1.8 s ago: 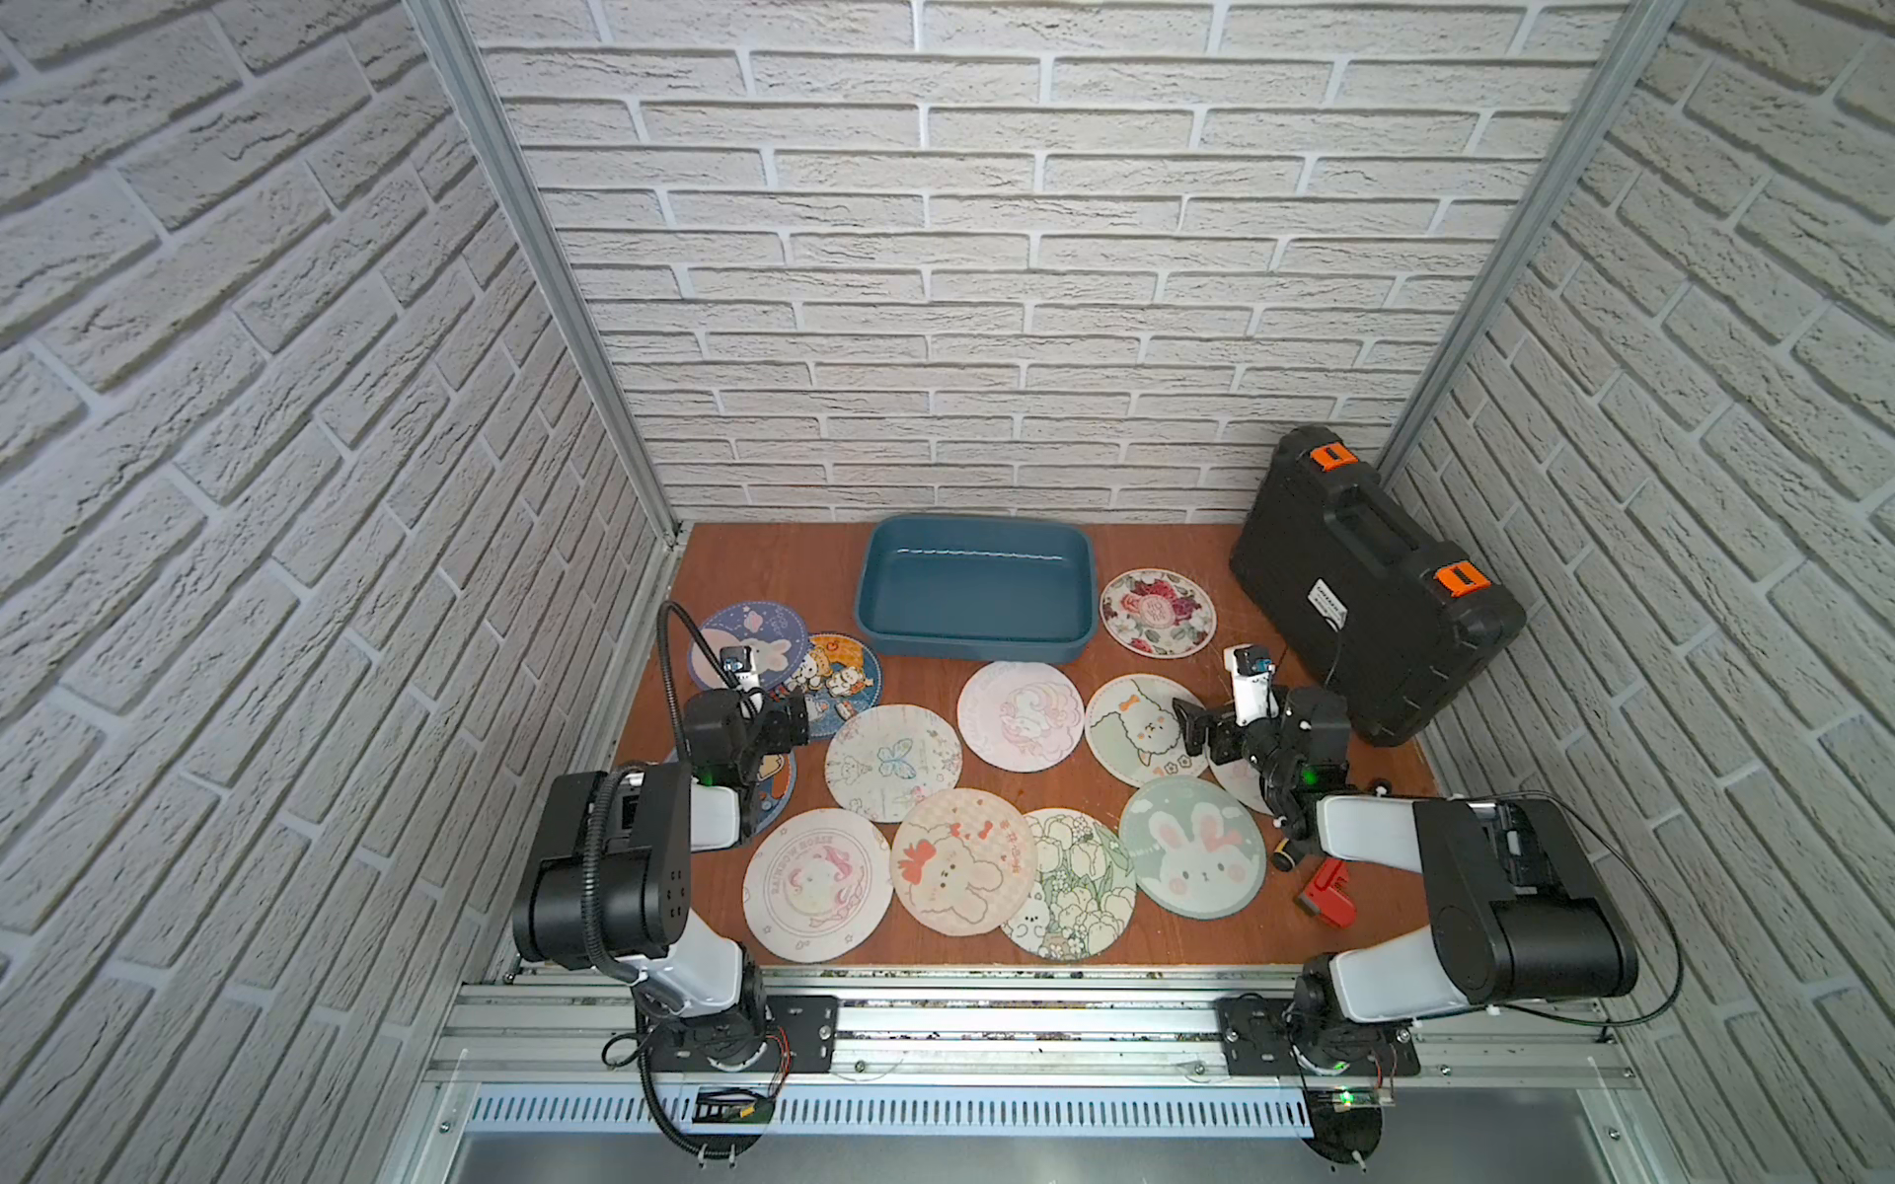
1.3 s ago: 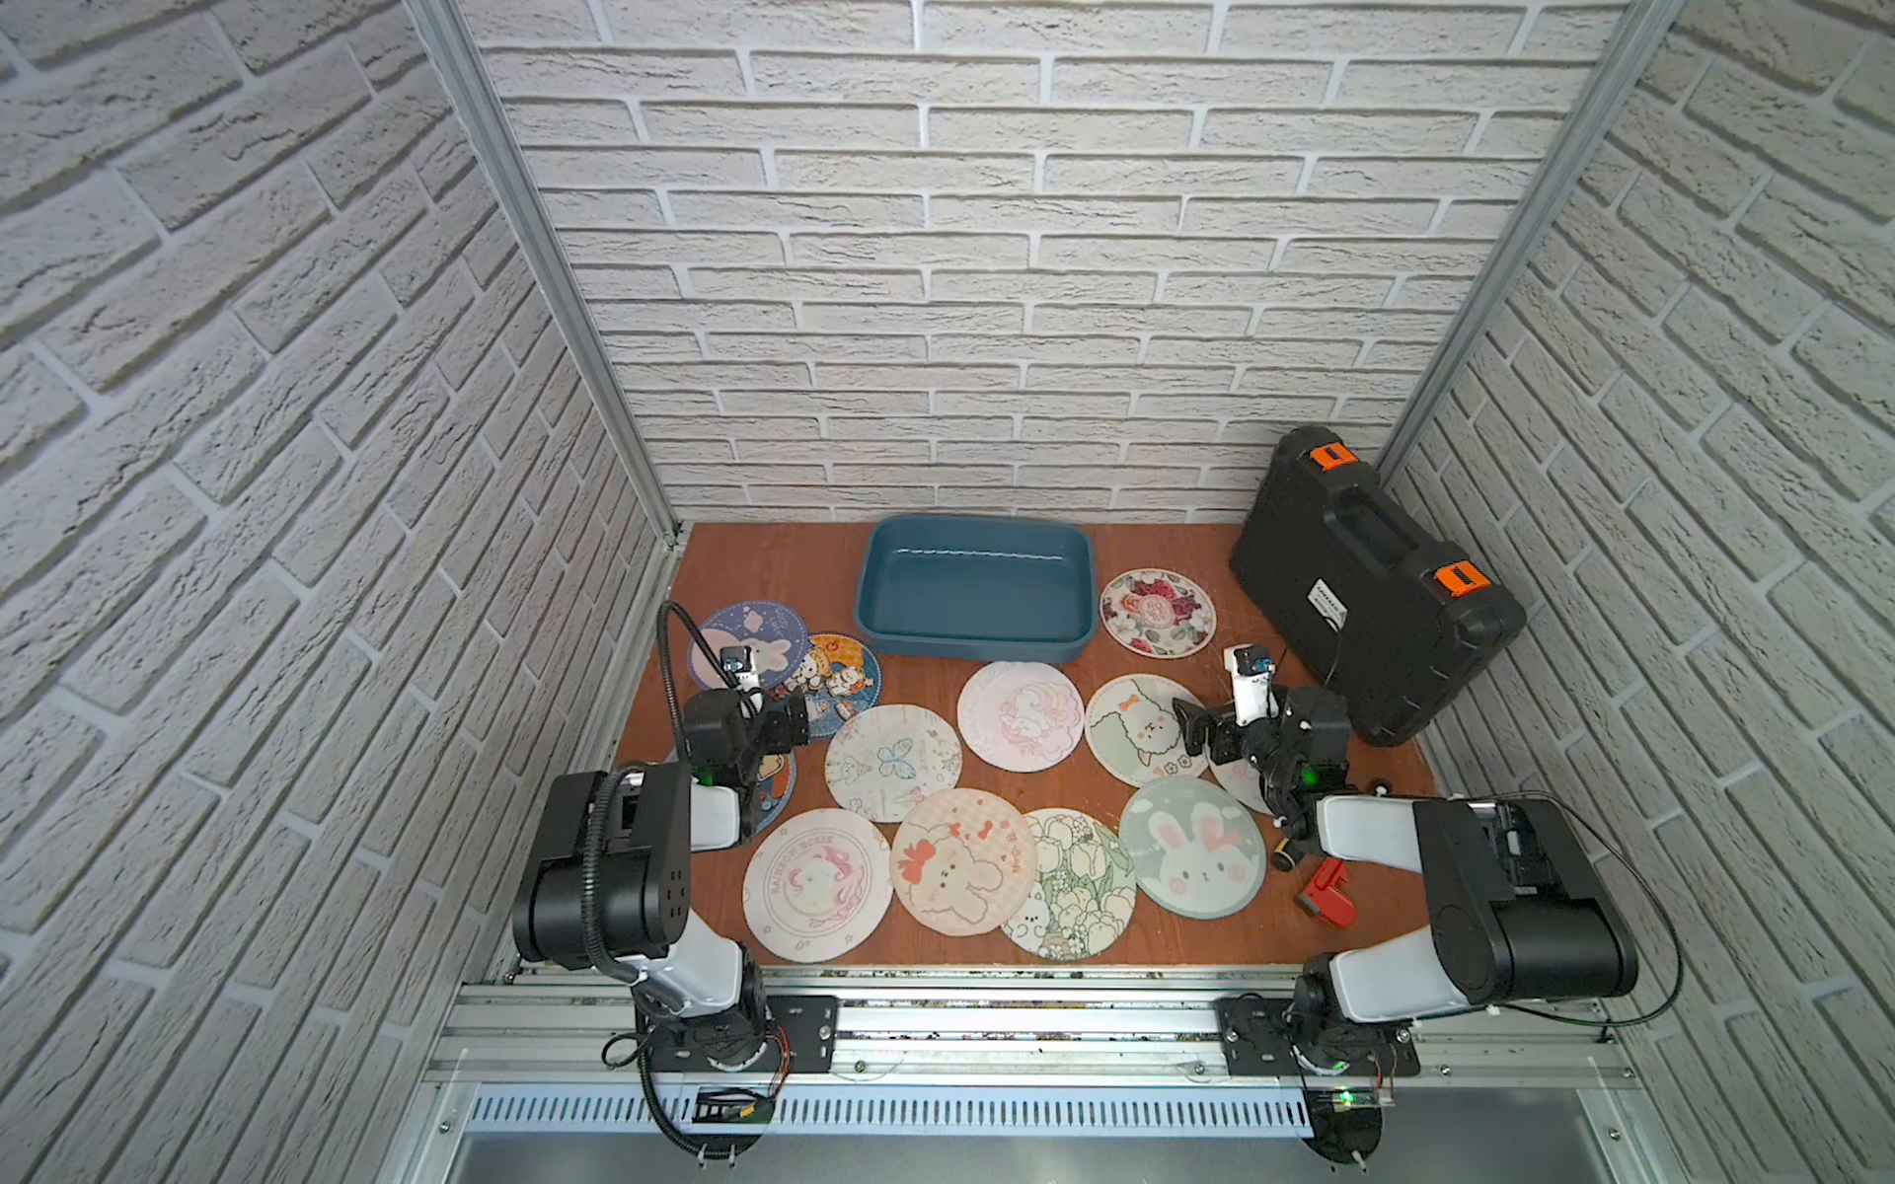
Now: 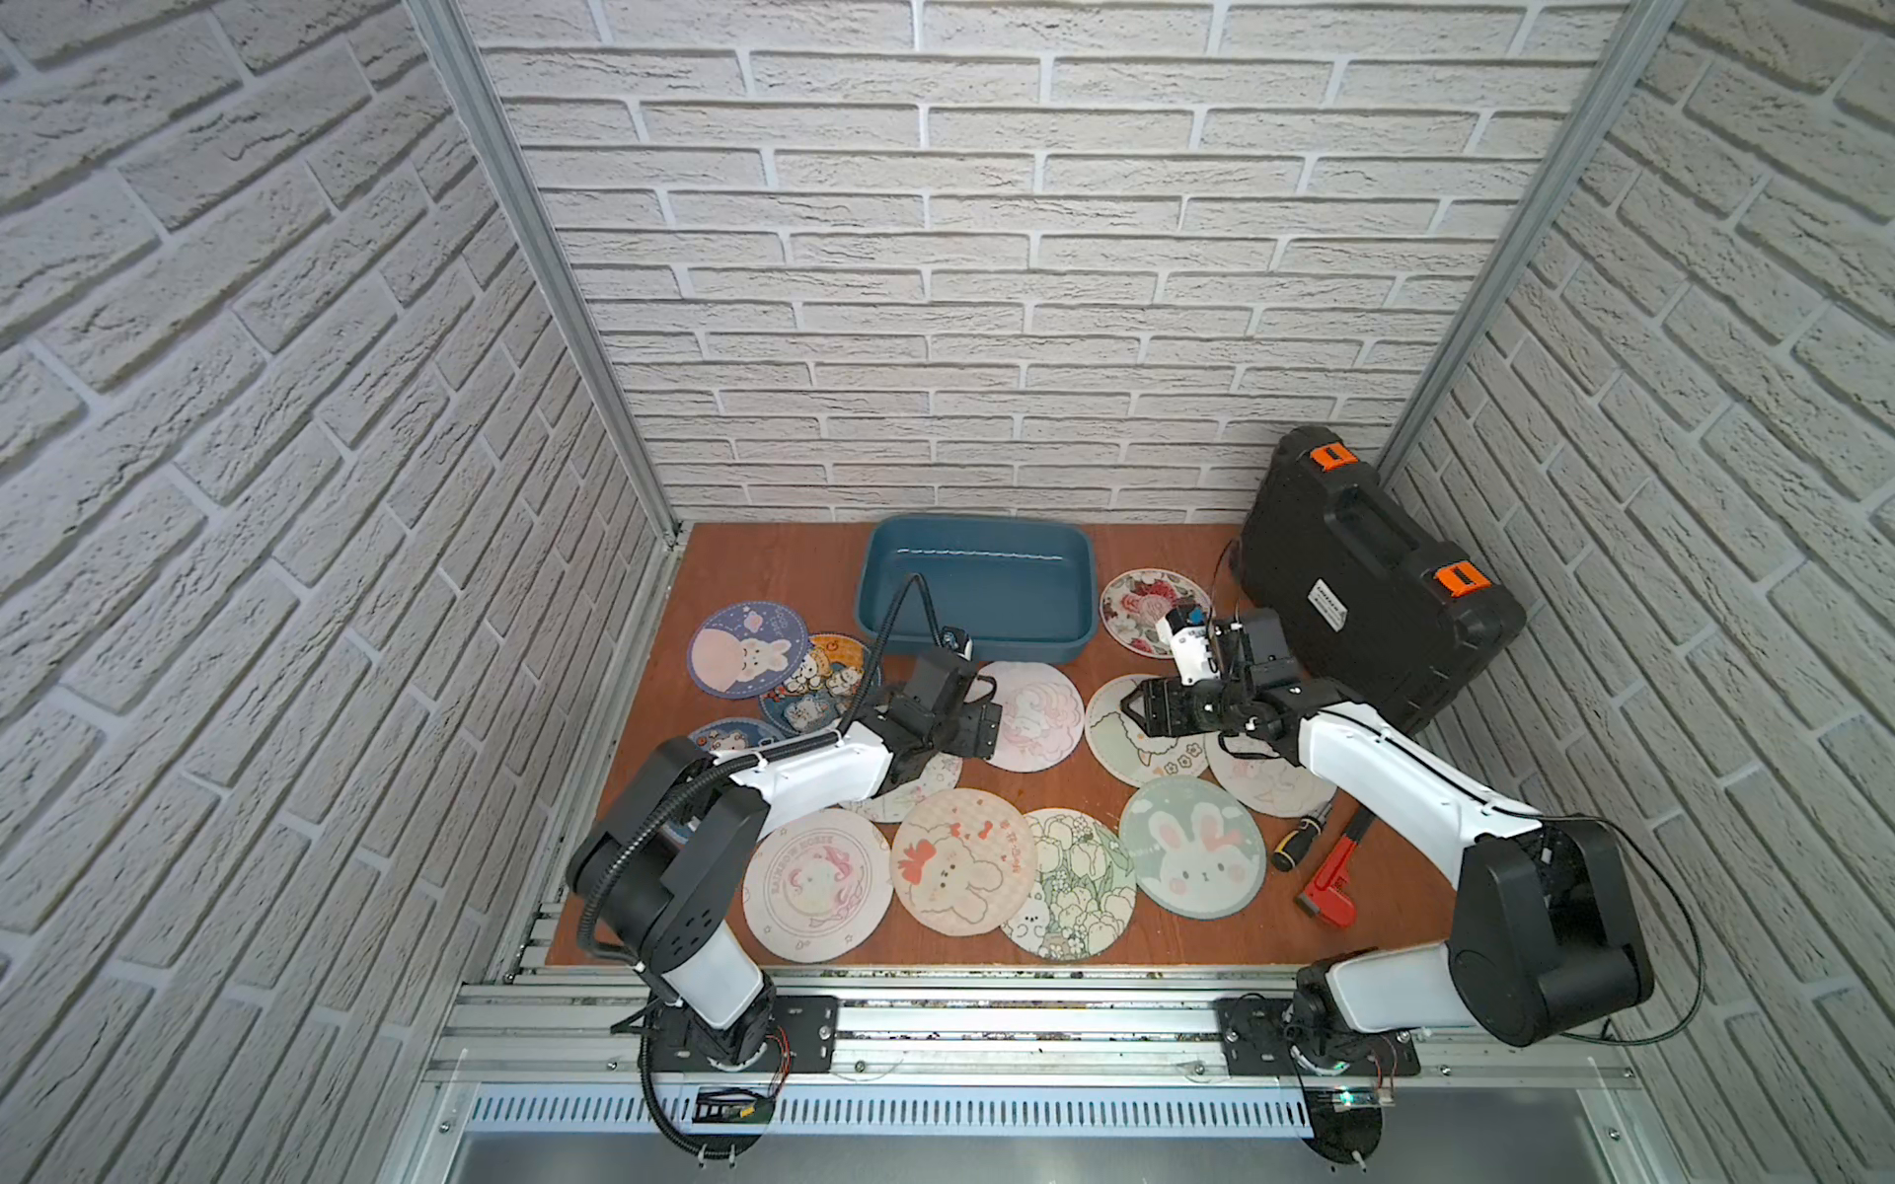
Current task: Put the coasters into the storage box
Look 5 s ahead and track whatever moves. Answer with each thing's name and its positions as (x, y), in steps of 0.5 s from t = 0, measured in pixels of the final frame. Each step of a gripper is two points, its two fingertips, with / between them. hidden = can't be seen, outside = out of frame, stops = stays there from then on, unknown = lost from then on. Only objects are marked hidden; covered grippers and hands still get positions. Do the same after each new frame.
pale pink coaster: (1019, 713) (1019, 713) (1019, 713) (1019, 711) (1019, 710) (1019, 713) (1043, 694) (1034, 621) (992, 596) (999, 588) (1014, 594)
robot's left gripper: (924, 703)/(990, 716) (946, 727)/(1009, 727) (952, 722)/(1015, 719) (957, 719)/(1019, 716) (958, 717)/(1021, 714) (959, 716)/(1022, 714) (950, 729)/(1014, 731) (923, 716)/(990, 719) (901, 714)/(970, 719) (879, 711)/(951, 715) (874, 711)/(946, 714)
robot's right gripper: (1122, 707)/(1161, 702) (1073, 751)/(1109, 750) (1043, 755)/(1076, 759) (1024, 736)/(1052, 741) (1025, 735)/(1039, 738) (1029, 739)/(1031, 739) (1054, 727)/(1056, 727) (1050, 654)/(1052, 653) (1003, 618)/(1006, 617) (1002, 608)/(1005, 608) (1029, 609)/(1033, 609)

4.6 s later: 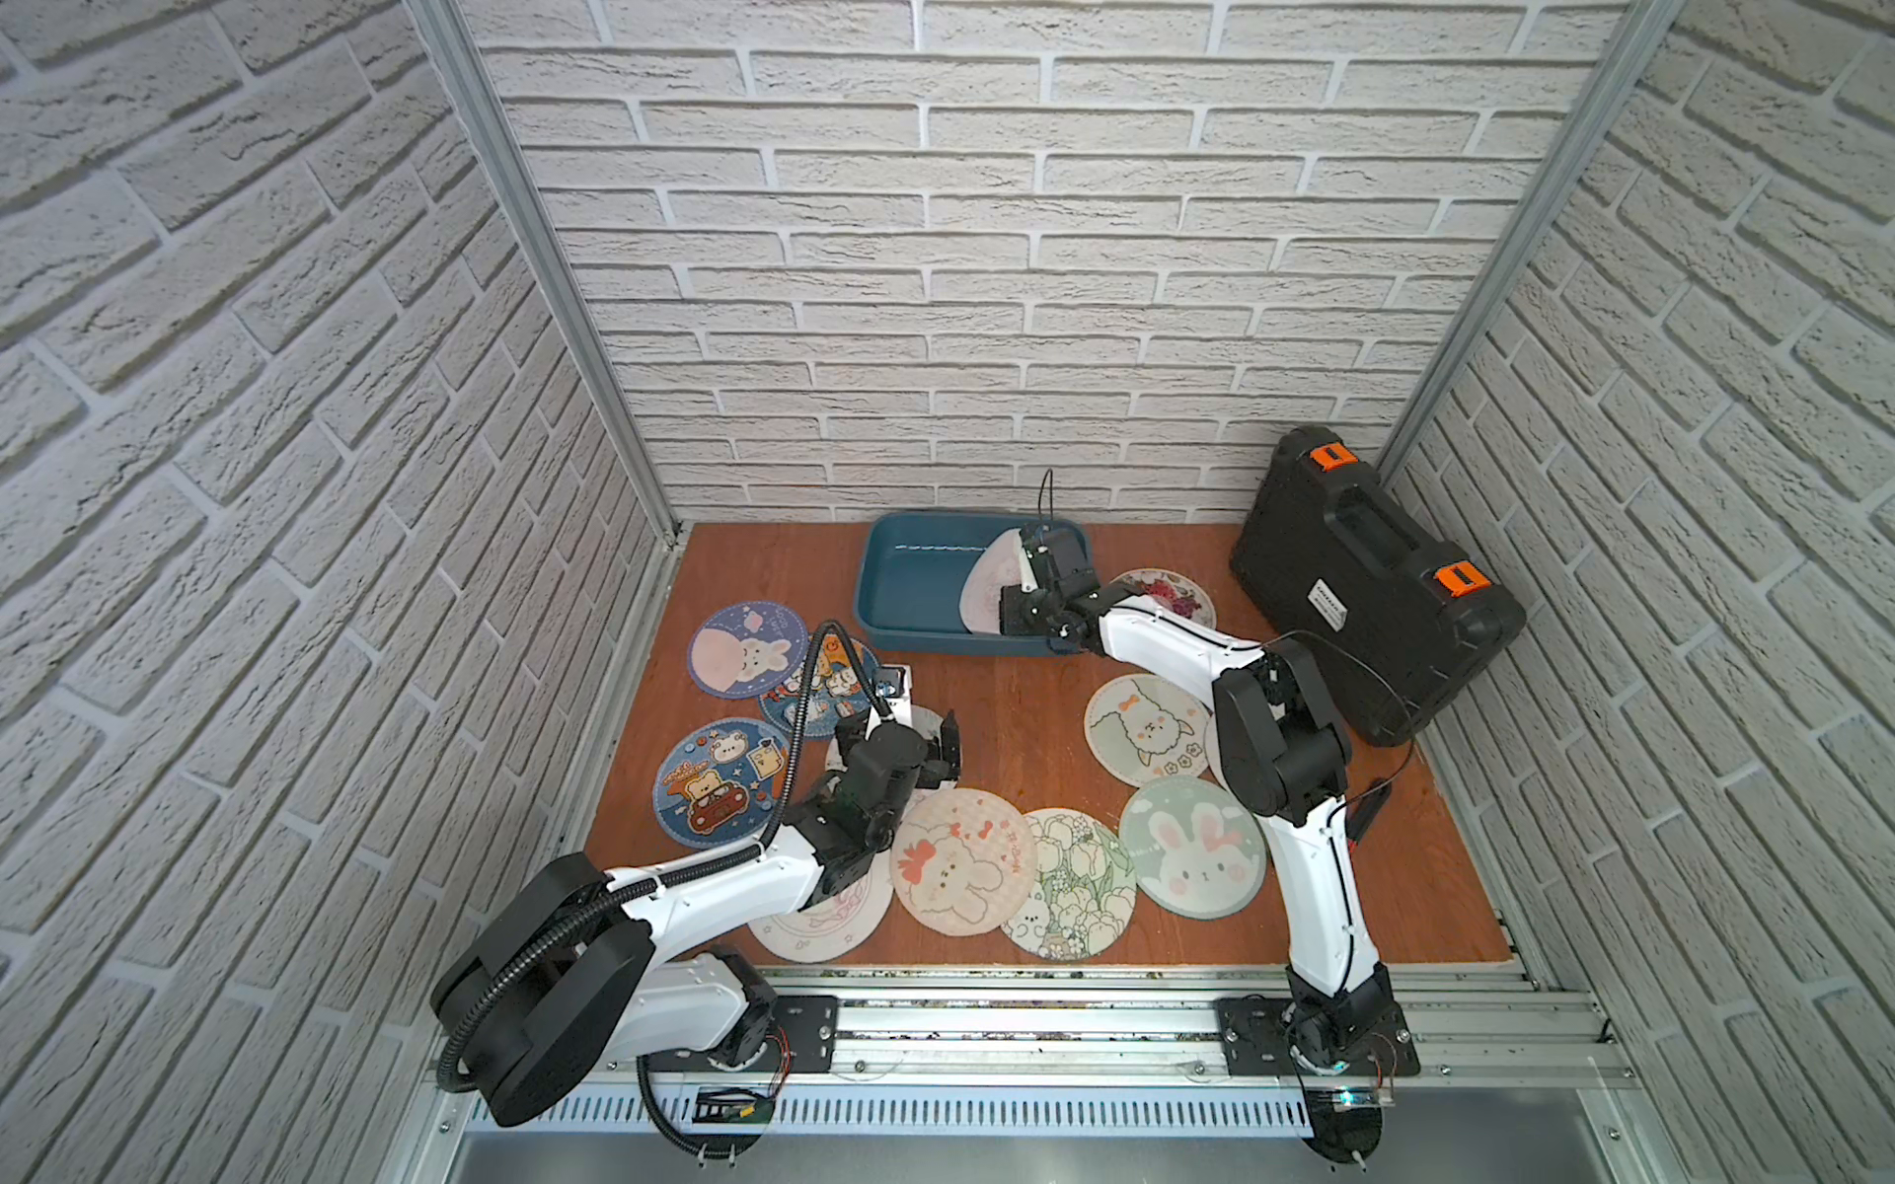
peach bunny coaster: (962, 861) (962, 861) (962, 861) (962, 861) (962, 861) (962, 861) (962, 861) (966, 860) (968, 855) (968, 852) (956, 767)
robot's left gripper: (877, 711)/(949, 715) (873, 711)/(946, 714) (867, 716)/(939, 716) (844, 729)/(916, 720) (817, 765)/(890, 747) (869, 824)/(944, 822) (890, 854)/(964, 855) (893, 859)/(967, 859) (899, 854)/(972, 853) (900, 853)/(973, 853) (881, 809)/(955, 802)
robot's right gripper: (1009, 605)/(1011, 605) (1032, 611)/(1040, 611) (1033, 612)/(1069, 610) (1023, 606)/(1059, 600) (994, 708)/(1022, 693) (1025, 808)/(1052, 792) (1022, 842)/(1047, 826) (1017, 848)/(1042, 835) (1001, 847)/(1020, 838) (1001, 844)/(1003, 843) (980, 763)/(982, 762)

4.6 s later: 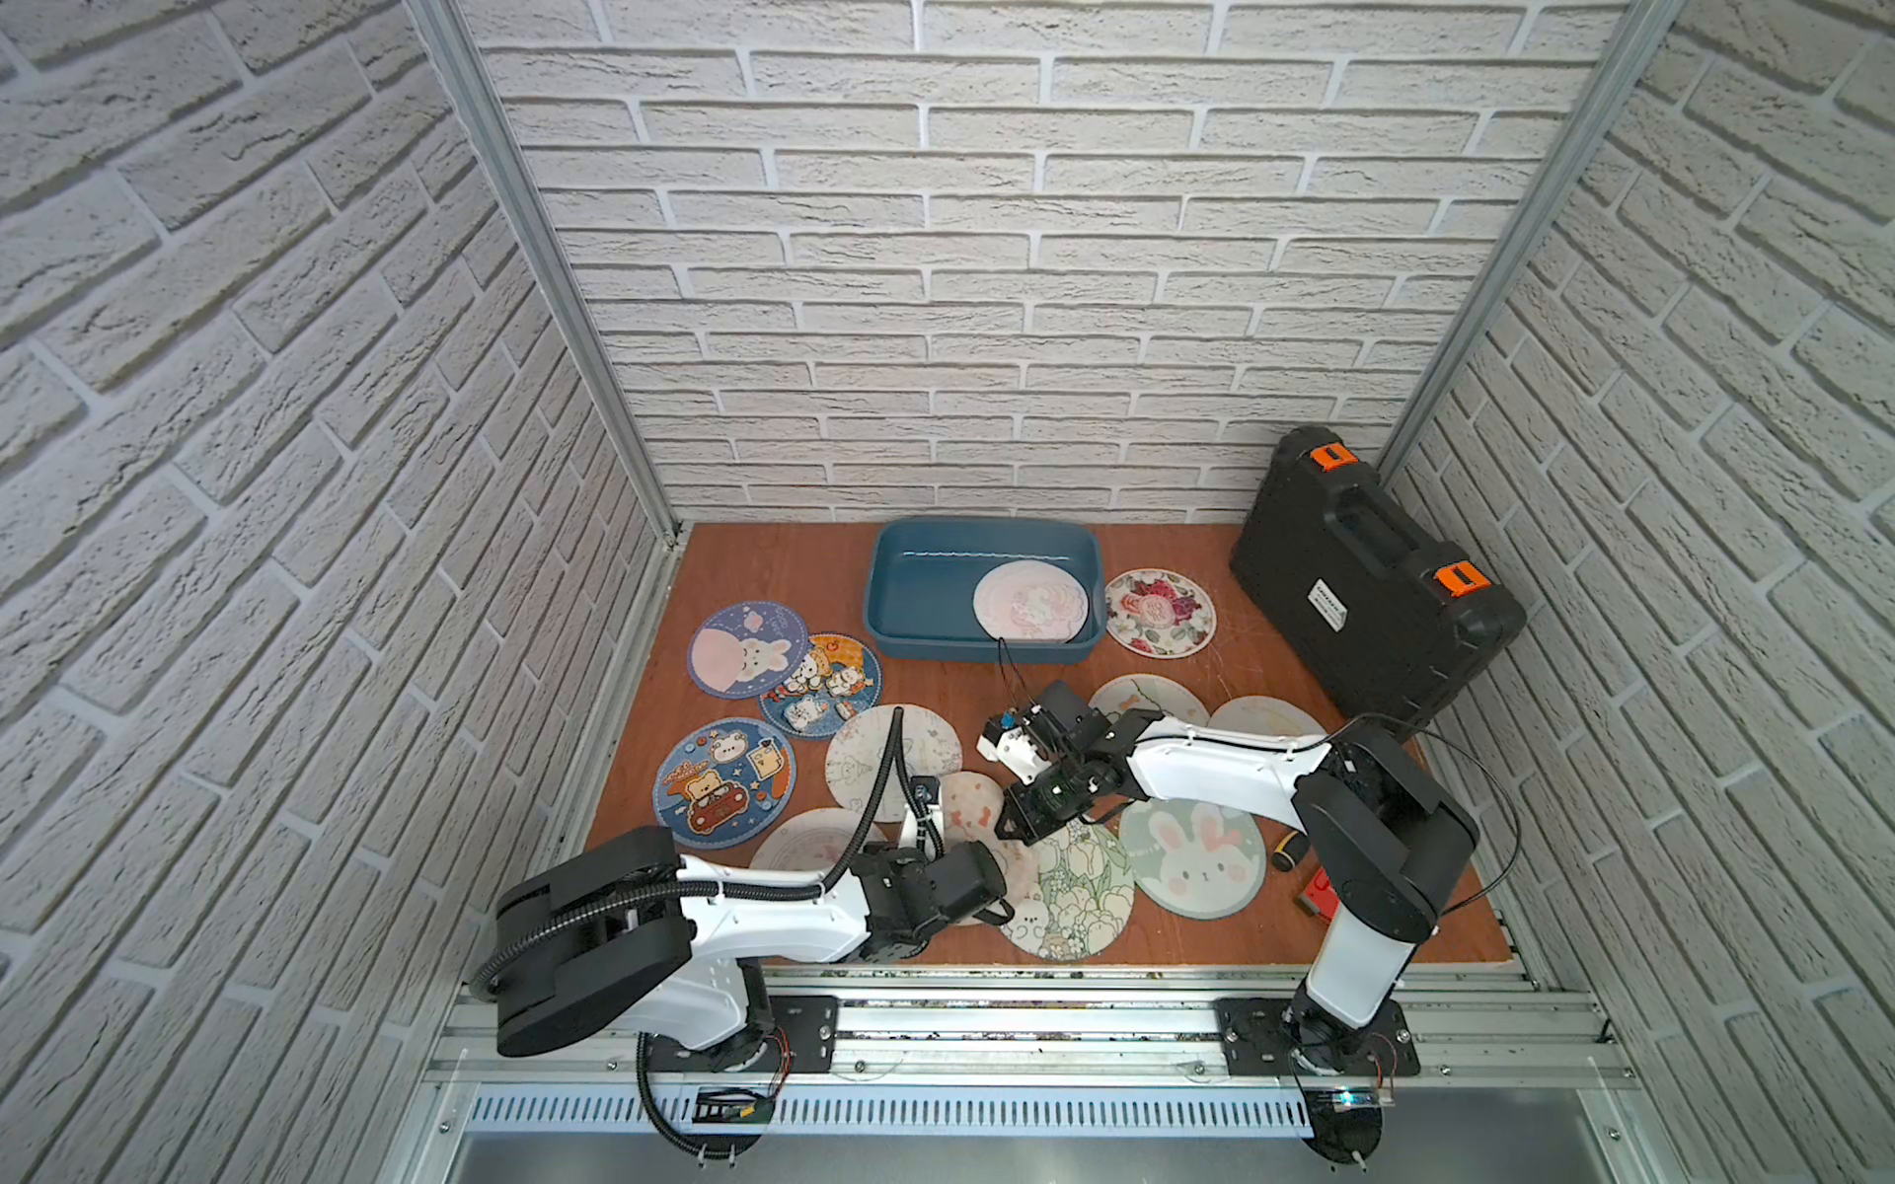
peach bunny coaster: (968, 850) (953, 746) (965, 607) (973, 589) (987, 576) (1016, 587) stops
robot's left gripper: (898, 852)/(971, 854) (871, 798)/(944, 789) (858, 767)/(928, 753) (872, 764)/(941, 754) (873, 758)/(942, 748) (878, 756)/(947, 747) (878, 756)/(947, 747) (867, 756)/(935, 741) (842, 767)/(908, 742) (817, 783)/(881, 751) (812, 792)/(873, 757)
robot's right gripper: (998, 835)/(1000, 834) (978, 742)/(980, 741) (990, 614)/(992, 613) (985, 580)/(987, 579) (1007, 575)/(1008, 575) (1034, 586)/(1043, 585) (1035, 603)/(1064, 602) (1047, 595)/(1078, 593) (1004, 682)/(1033, 671) (971, 742)/(997, 729) (954, 766)/(980, 757)

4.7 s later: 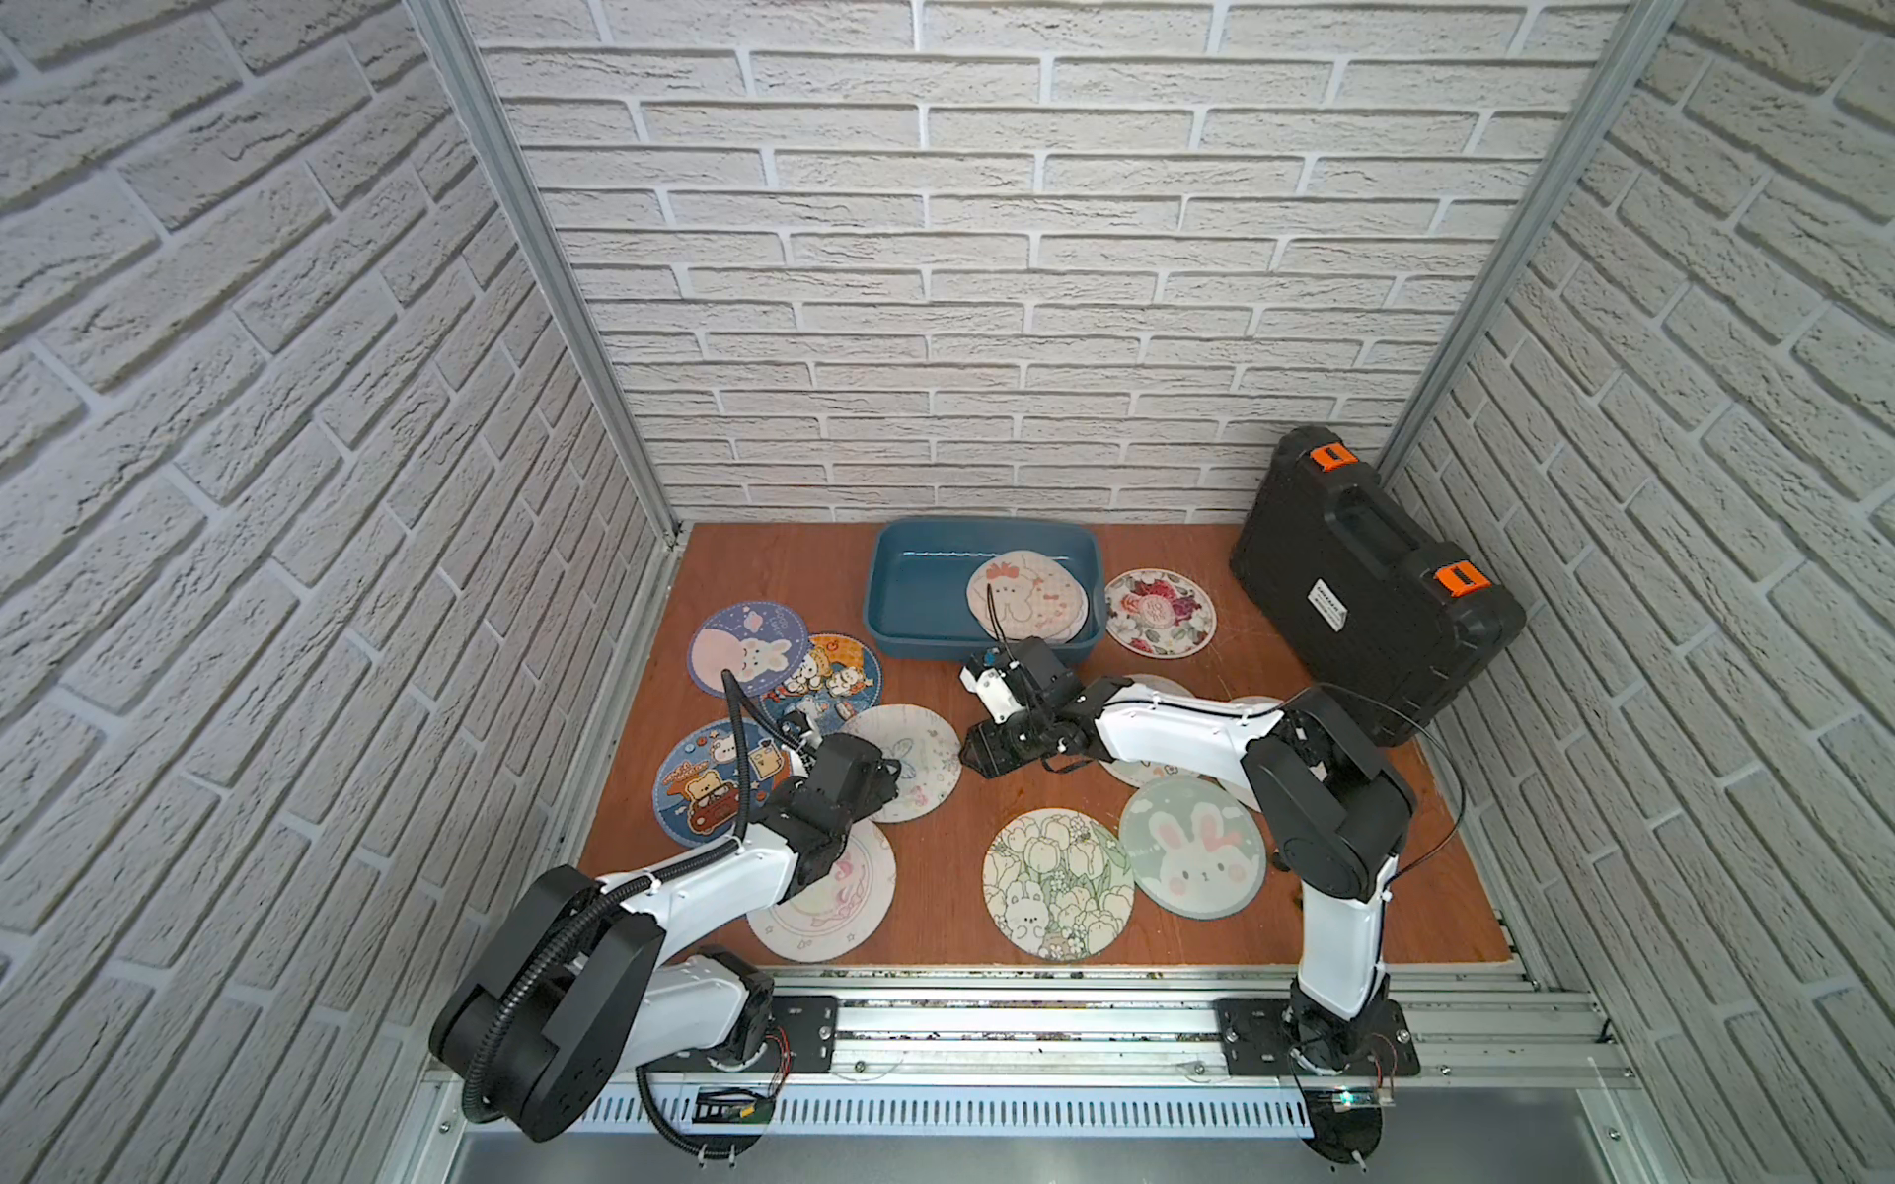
white butterfly coaster: (894, 761) (894, 761) (894, 761) (894, 758) (910, 750) (940, 692) (953, 632) (963, 578) (981, 589) (995, 598) (998, 601)
robot's left gripper: (810, 797)/(873, 763) (815, 782)/(875, 748) (834, 760)/(891, 727) (840, 757)/(896, 724) (847, 761)/(905, 732) (832, 754)/(893, 728) (821, 764)/(883, 738) (821, 768)/(883, 742) (819, 768)/(882, 743) (815, 772)/(879, 747) (807, 780)/(873, 754)
robot's right gripper: (961, 759)/(987, 748) (947, 764)/(971, 754) (925, 761)/(949, 752) (924, 766)/(926, 765) (941, 761)/(943, 760) (962, 703)/(964, 702) (979, 610)/(981, 609) (980, 592)/(982, 591) (1017, 608)/(1019, 607) (1016, 604)/(1047, 601) (1011, 584)/(1043, 578)

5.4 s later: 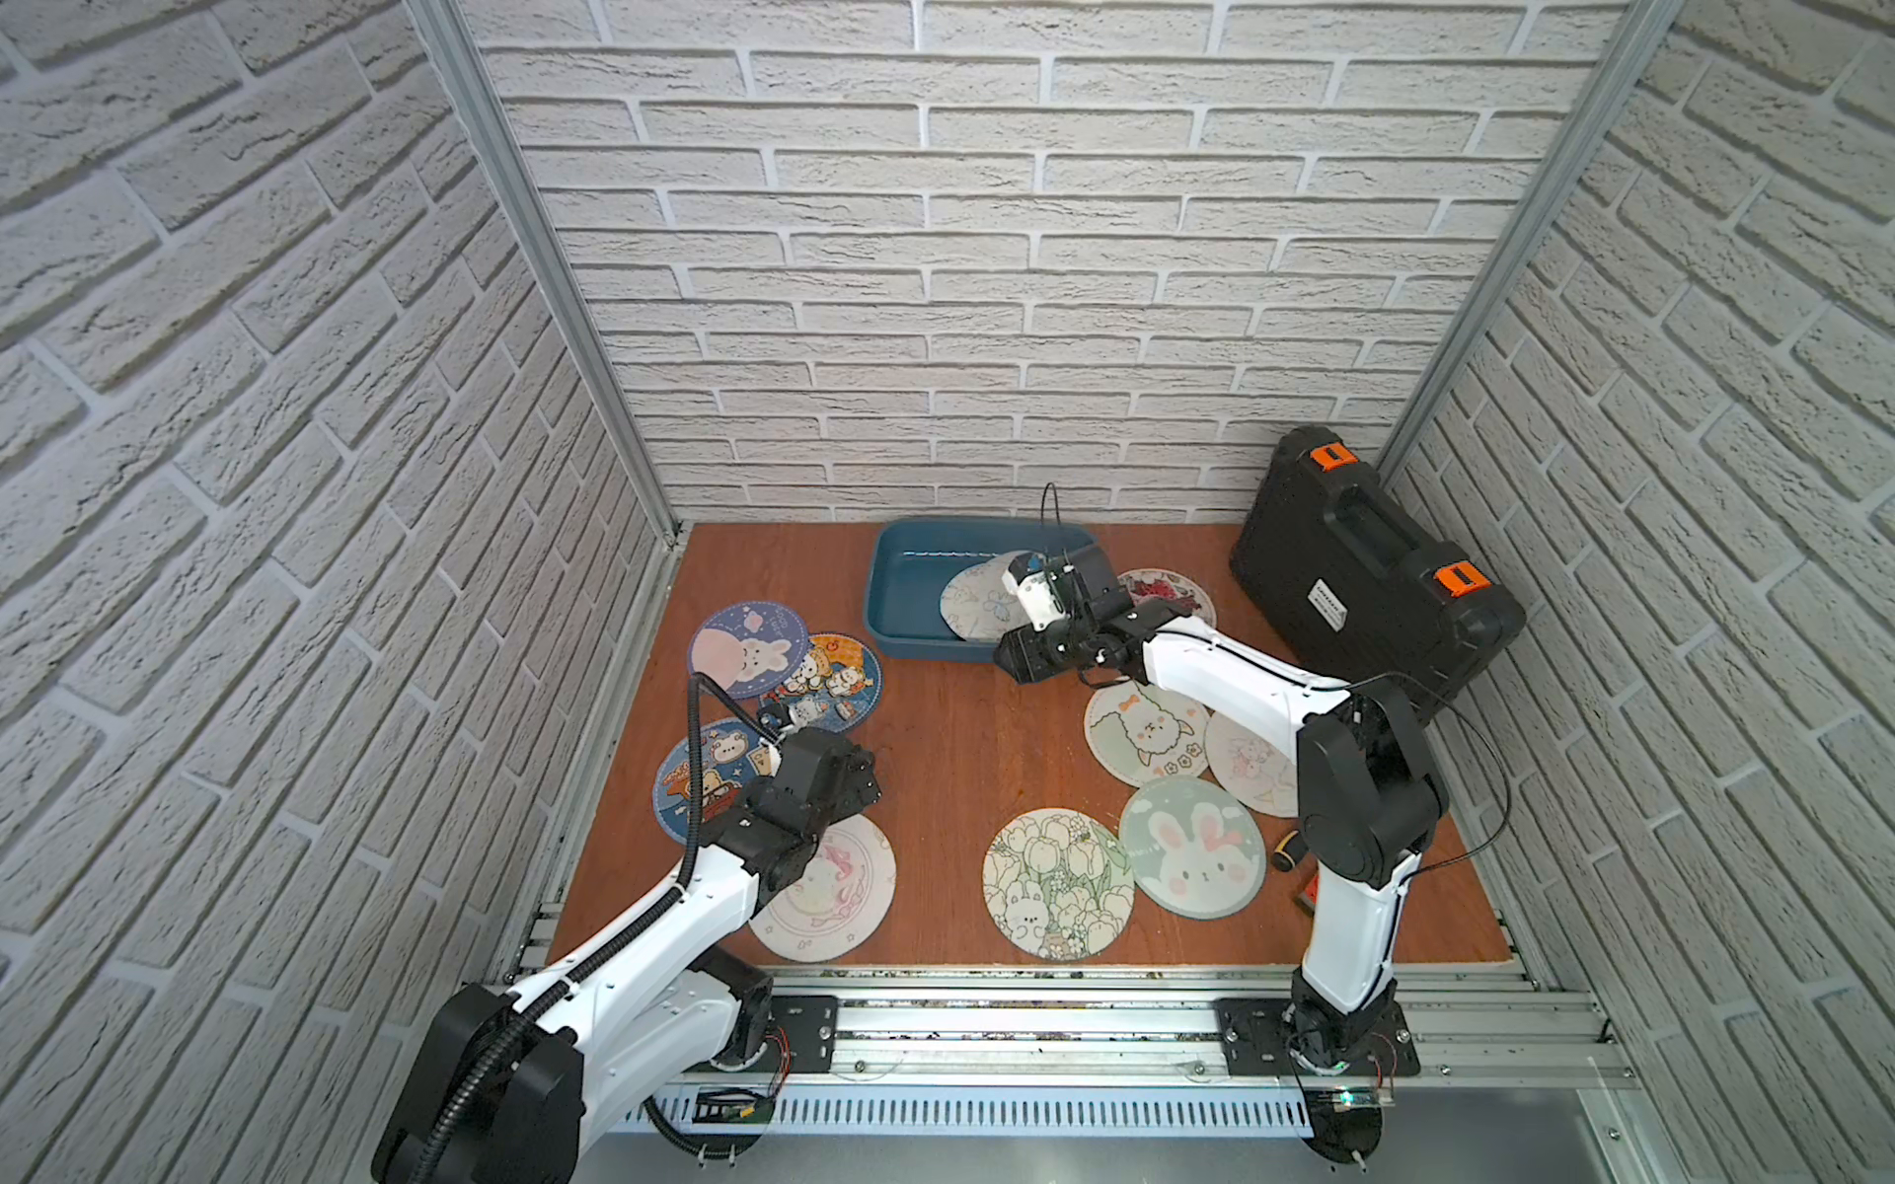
pink unicorn coaster: (820, 885) (820, 885) (820, 885) (820, 885) (820, 885) (823, 880) (867, 837) (946, 690) (968, 590) (979, 593) (989, 598)
robot's left gripper: (792, 794)/(859, 763) (787, 840)/(856, 804) (774, 876)/(835, 826) (773, 868)/(826, 813) (773, 863)/(825, 807) (774, 862)/(826, 807) (788, 841)/(848, 794) (846, 772)/(916, 753) (912, 751)/(983, 752) stops
robot's right gripper: (995, 659)/(1024, 647) (945, 781)/(969, 762) (912, 855)/(936, 834) (872, 863)/(896, 842) (853, 866)/(874, 849) (855, 868)/(857, 867) (899, 820)/(900, 819) (957, 697)/(958, 696) (987, 585)/(989, 584) (1004, 599)/(1006, 599) (1015, 603)/(1030, 604)

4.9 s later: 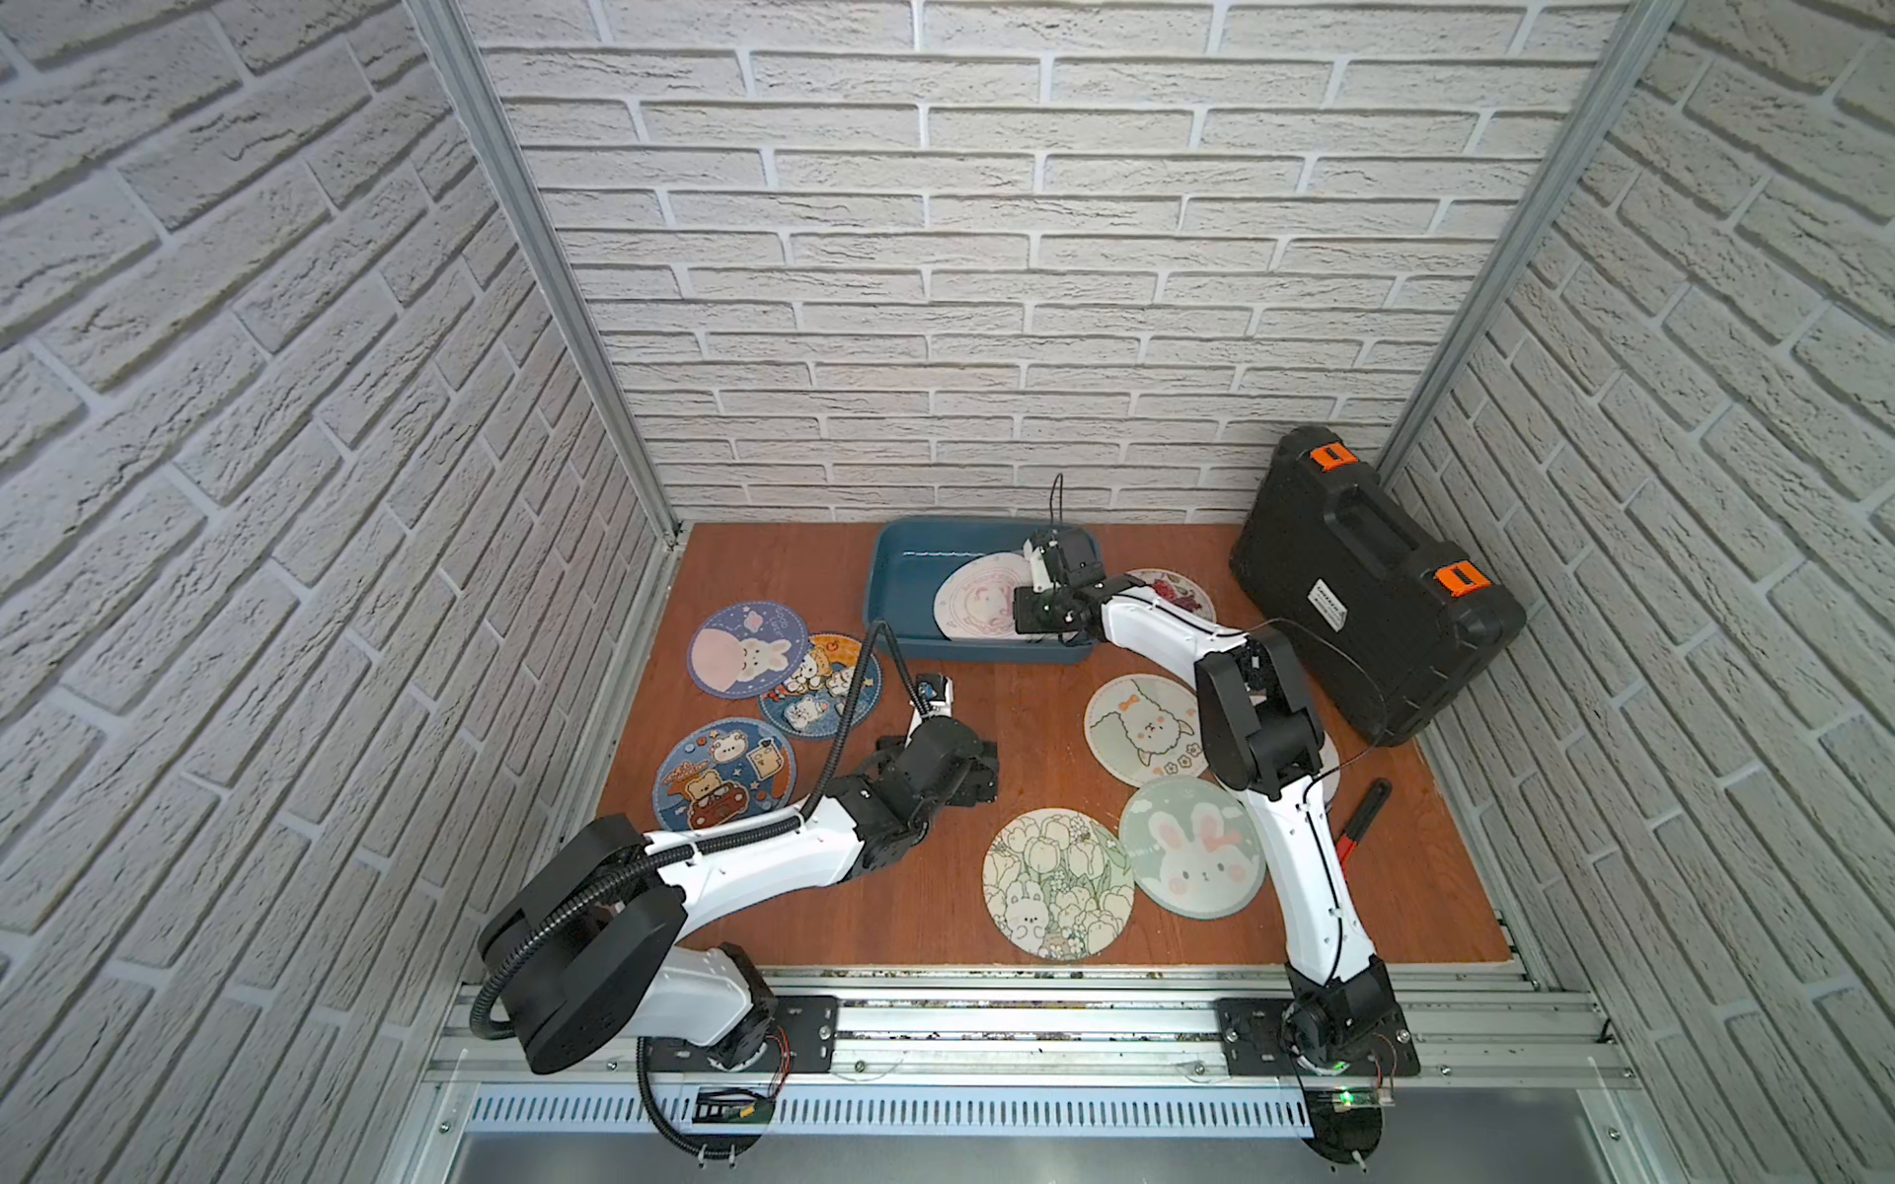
green floral coaster: (1060, 882) (1060, 882) (1060, 882) (1060, 882) (1060, 882) (1060, 882) (1060, 882) (1056, 882) (1057, 875) (1049, 768) (999, 654)
robot's left gripper: (917, 744)/(988, 747) (916, 744)/(987, 748) (915, 753)/(985, 758) (931, 777)/(1002, 791) (971, 808)/(1039, 838) (971, 818)/(1037, 849) (975, 816)/(1042, 846) (975, 816)/(1042, 846) (972, 815)/(1040, 842) (922, 763)/(995, 763) (886, 743)/(959, 733)
robot's right gripper: (1020, 610)/(1026, 610) (1021, 599)/(1054, 597) (1047, 606)/(1082, 602) (1088, 727)/(1122, 722) (1103, 812)/(1139, 808) (1113, 876)/(1150, 871) (1112, 896)/(1147, 892) (1089, 890)/(1117, 887) (1088, 879)/(1091, 879) (1062, 775)/(1064, 775) (1017, 660)/(1020, 659)

